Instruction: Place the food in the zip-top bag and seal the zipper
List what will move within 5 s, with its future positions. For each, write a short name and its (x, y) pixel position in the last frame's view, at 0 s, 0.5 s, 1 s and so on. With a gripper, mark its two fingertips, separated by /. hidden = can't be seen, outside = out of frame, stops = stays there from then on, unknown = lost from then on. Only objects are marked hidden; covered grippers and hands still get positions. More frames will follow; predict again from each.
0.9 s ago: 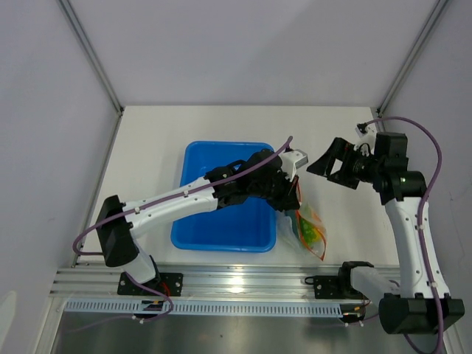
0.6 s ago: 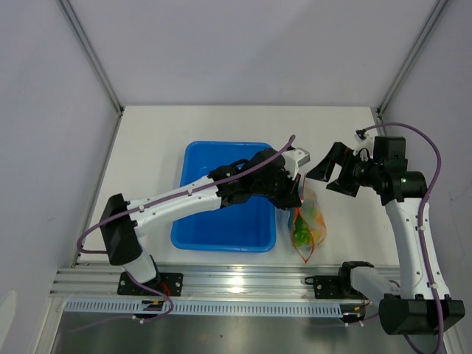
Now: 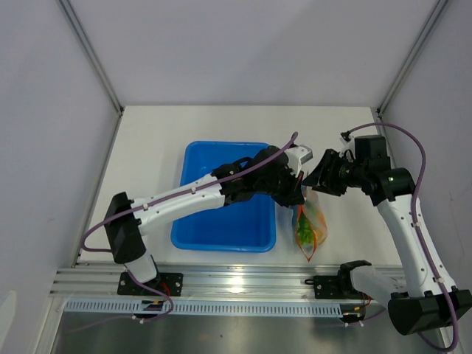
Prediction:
clear zip-top bag with orange zipper: (308, 221) (308, 221) (309, 219) (306, 213) (307, 208) (311, 205) (318, 198) (320, 187) (316, 182) (312, 181) (312, 181)
green leafy lettuce: (305, 232) (303, 230) (301, 227) (303, 220) (305, 214) (309, 211) (315, 201) (315, 188) (310, 181) stops
yellow pepper: (316, 235) (316, 235) (316, 236) (310, 233) (310, 229) (315, 225) (321, 217) (323, 204) (318, 198) stops
red-orange mango: (319, 220) (319, 220) (320, 218) (321, 209) (324, 203) (330, 199) (338, 195) (342, 191) (339, 188) stops
dark green cucumber: (307, 212) (307, 211) (309, 208) (312, 201) (316, 196) (321, 192) (326, 182) (325, 168) (320, 163) (315, 163) (315, 163)
grey toy fish: hidden hidden hidden (302, 234) (304, 231) (308, 227) (315, 221) (319, 214) (317, 211) stops
robot's left gripper: (303, 201)/(303, 201) (304, 201)/(304, 201) (305, 200)/(305, 200) (295, 211)/(295, 211) (285, 223)/(286, 223) (281, 226)/(284, 228) (259, 203)/(279, 221) (228, 207)/(245, 226) (212, 221)/(228, 237) (215, 225)/(232, 239) (216, 224)/(233, 237)
robot's right gripper: (303, 182)/(312, 187) (306, 186)/(306, 186) (311, 182)/(311, 182) (320, 176)/(320, 176) (325, 173)/(325, 173) (330, 171)/(330, 171) (340, 166)/(340, 166) (339, 154)/(340, 156) (328, 135)/(341, 153) (335, 117)/(353, 134) (323, 151)/(342, 165)

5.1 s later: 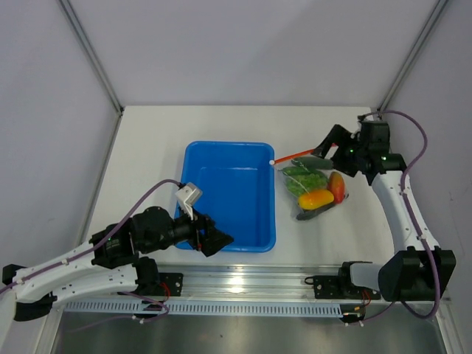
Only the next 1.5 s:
clear zip-top bag with orange zipper: (312, 181) (312, 181) (325, 171) (330, 168)
green leafy lettuce: (307, 183) (307, 183) (320, 174) (325, 170)
yellow pepper: (316, 199) (316, 199) (328, 189) (333, 186)
red-orange mango: (337, 187) (337, 187) (348, 177) (352, 174)
dark green cucumber: (315, 163) (315, 163) (331, 154) (337, 152)
grey toy fish: (316, 211) (316, 211) (329, 200) (333, 198)
robot's right gripper: (313, 153)/(333, 165) (272, 187)/(290, 198) (291, 167)/(306, 182) (284, 168)/(300, 179)

